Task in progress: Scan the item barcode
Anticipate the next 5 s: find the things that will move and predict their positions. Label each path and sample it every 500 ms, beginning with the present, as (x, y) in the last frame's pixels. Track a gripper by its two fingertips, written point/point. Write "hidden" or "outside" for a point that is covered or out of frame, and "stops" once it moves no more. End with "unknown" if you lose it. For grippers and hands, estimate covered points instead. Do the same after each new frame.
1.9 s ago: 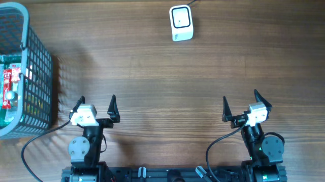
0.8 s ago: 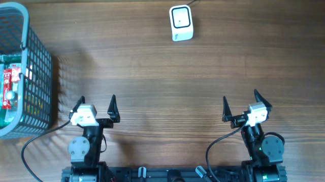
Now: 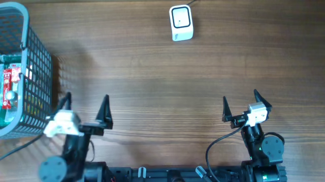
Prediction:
robot's left gripper: (71, 91)/(104, 94) (58, 47)/(93, 44) outside/(14, 44) outside/(6, 71) outside/(16, 94) (15, 103)/(33, 94) (13, 95)/(28, 88) (2, 92)/(23, 82) (12, 98)/(26, 90) (13, 101)/(28, 93) (15, 97)/(21, 94)

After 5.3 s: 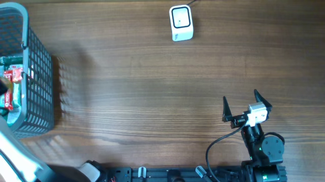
small yellow bottle with silver cap: (4, 85) hidden (157, 64) (171, 73) (185, 83) (188, 85) stops
jar with green lid: (31, 76) (31, 76) (31, 76) (31, 76) (31, 76) hidden (31, 76) (31, 76) (31, 76) (29, 79) (27, 81)
small pink tissue pack: (19, 74) (19, 74) (19, 74) (19, 74) (19, 74) (19, 74) (19, 74) hidden hidden (15, 85) (13, 86)
robot's left gripper: outside outside/(3, 22) (150, 56)/(157, 57) (184, 80)/(190, 82) (184, 76)/(202, 81) (93, 13)/(125, 11) outside (0, 80)/(25, 68) (17, 80)/(38, 69) (16, 81)/(37, 70) outside/(16, 76)

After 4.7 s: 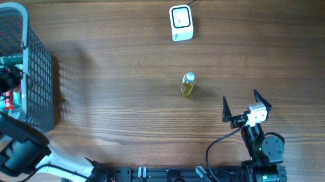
jar with green lid: (27, 81) (26, 82) (26, 82) (26, 82) (25, 82) (24, 81) (22, 80) (12, 50) (60, 48) (127, 74) (157, 82)
small pink tissue pack: (15, 85) (12, 87) (12, 87) (13, 87) (13, 86) (13, 86) hidden (1, 38) (48, 49) hidden hidden
robot's left gripper: (5, 87)/(25, 74) outside/(12, 68) (1, 85)/(22, 69) (2, 91)/(23, 74) (10, 83)/(28, 66) (17, 91)/(34, 75) (20, 85)/(30, 76) outside (45, 44)/(62, 40) (118, 70)/(132, 70) (153, 75)/(166, 77)

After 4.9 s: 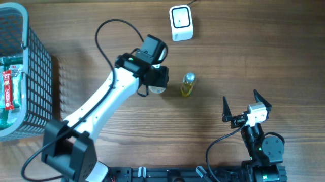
small pink tissue pack: hidden hidden (146, 71) (138, 78) (133, 82) stops
red Nescafe stick sachet: (8, 90) (8, 90) (8, 90) (8, 90) (8, 90) (8, 90) (8, 90) (8, 90) (9, 91) (8, 90) (37, 84)
green and white 3M glove package: (9, 91) (9, 91) (9, 91) (9, 91) (9, 91) (9, 91) (9, 91) (9, 91) (9, 91) (10, 89) (40, 81)
pale teal wipes packet: (18, 91) (18, 91) (18, 91) hidden hidden (18, 91) (18, 91) (18, 91) (18, 91) (16, 89) (43, 79)
robot's left gripper: (152, 77)/(165, 79) (151, 76)/(167, 78) (147, 72)/(171, 73) (93, 31)/(124, 28) outside/(21, 29) outside outside/(16, 80) outside/(26, 88) (5, 96)/(22, 92) (16, 91)/(18, 90) outside

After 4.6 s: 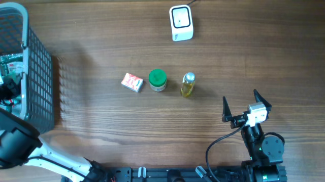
small pink tissue pack: (133, 82) (133, 82) (133, 82) (133, 82) (135, 82) (135, 82) (135, 82) (136, 82) (137, 82) (137, 82) (140, 83)
red Nescafe stick sachet: (8, 90) (44, 83) (80, 75) (107, 77) (120, 84) (120, 84) (120, 84) (122, 85) (124, 85) (125, 86) (128, 87)
green and white 3M glove package: (10, 88) (48, 80) (86, 71) (107, 78) (103, 88) (103, 88) (103, 88) (106, 88) (107, 88) (107, 89) (111, 89)
pale teal wipes packet: (15, 88) (50, 77) (85, 65) (104, 74) (99, 86) (99, 86) (99, 86) (105, 86) (106, 86) (105, 86) (109, 87)
robot's left gripper: (14, 89)/(17, 88) outside (51, 36)/(56, 36) (102, 72)/(105, 71) (98, 81)/(122, 80) (69, 82)/(92, 70) (63, 95)/(82, 80) (80, 97)/(98, 83) (80, 91)/(83, 88) (78, 88)/(78, 88) (91, 78)/(93, 78)

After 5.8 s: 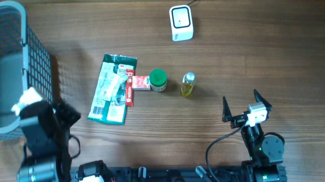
robot's left gripper: (59, 101)/(59, 101) (21, 122)/(22, 120) (38, 104)/(38, 104) (28, 106)/(28, 106) (10, 111)/(10, 111) (42, 89)/(52, 76) (67, 81)/(92, 70) (78, 90)/(100, 79) stops

